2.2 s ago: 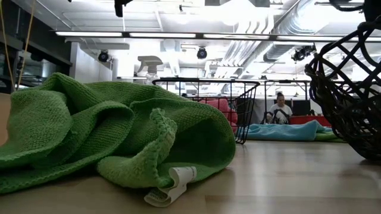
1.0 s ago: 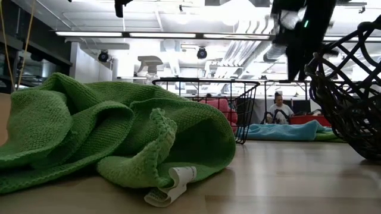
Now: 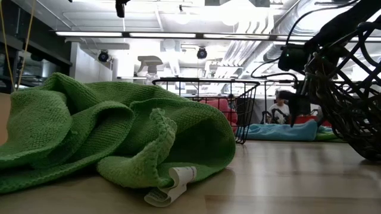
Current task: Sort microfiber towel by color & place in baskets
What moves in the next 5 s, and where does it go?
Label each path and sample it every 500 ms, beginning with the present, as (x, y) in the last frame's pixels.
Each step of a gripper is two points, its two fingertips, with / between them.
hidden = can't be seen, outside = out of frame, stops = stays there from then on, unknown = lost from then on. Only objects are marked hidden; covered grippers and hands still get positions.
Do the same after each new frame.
blue microfiber towel: (286, 131) (282, 115) (245, 33) (193, 15) (202, 14) (183, 13) (123, 13) (63, 13) (21, 22) (5, 46) (3, 86)
robot's right gripper: (286, 123)/(305, 128) (270, 82)/(270, 82) outside outside outside outside outside outside outside outside outside

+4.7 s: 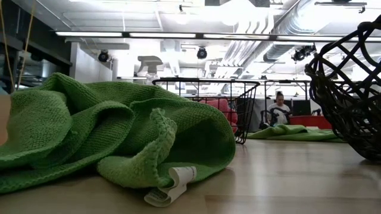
blue microfiber towel: (1, 89) (3, 85) hidden hidden (13, 84) stops
green microfiber towel: (116, 134) (116, 134) (116, 134) (116, 134) (116, 134) (116, 134) (116, 134) (116, 134) (116, 134) (144, 110) (268, 54)
robot's right gripper: outside outside outside outside outside outside outside outside/(164, 24) (127, 82)/(151, 110) (145, 20)/(146, 24) outside

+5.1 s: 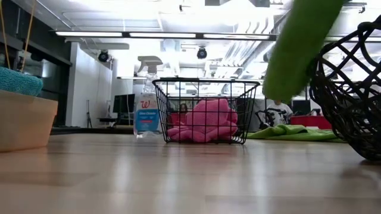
green microfiber towel: (304, 40) (342, 70) (366, 128) (368, 122) (367, 121) (367, 125) stops
green microfiber towel: (296, 134) (296, 134) (296, 134) (296, 134) (296, 134) (296, 134) (296, 134) (296, 134) (296, 134) (297, 131) (300, 103)
robot's right gripper: outside outside outside outside outside outside outside (267, 77)/(281, 80) (285, 128)/(302, 131) (299, 141)/(307, 141) (284, 65)/(284, 65)

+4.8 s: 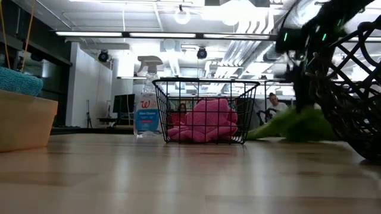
green microfiber towel: (299, 126) (302, 70) (327, 34) (360, 57) (366, 90) (366, 100) stops
robot's left gripper: outside outside outside outside outside outside outside outside (112, 15)/(112, 15) (113, 28)/(113, 28) (113, 32)/(113, 32)
robot's right gripper: (294, 113)/(295, 113) outside outside outside outside outside outside (307, 21)/(308, 22) outside (282, 13)/(282, 14) (284, 31)/(284, 31)

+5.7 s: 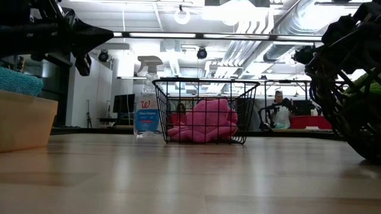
robot's left gripper: (114, 34)/(114, 34) (104, 34)/(104, 34) (97, 50)/(97, 50) (91, 45)/(91, 45) stops
robot's right gripper: (295, 58)/(295, 58) (298, 58)/(298, 58) (303, 47)/(303, 47) stops

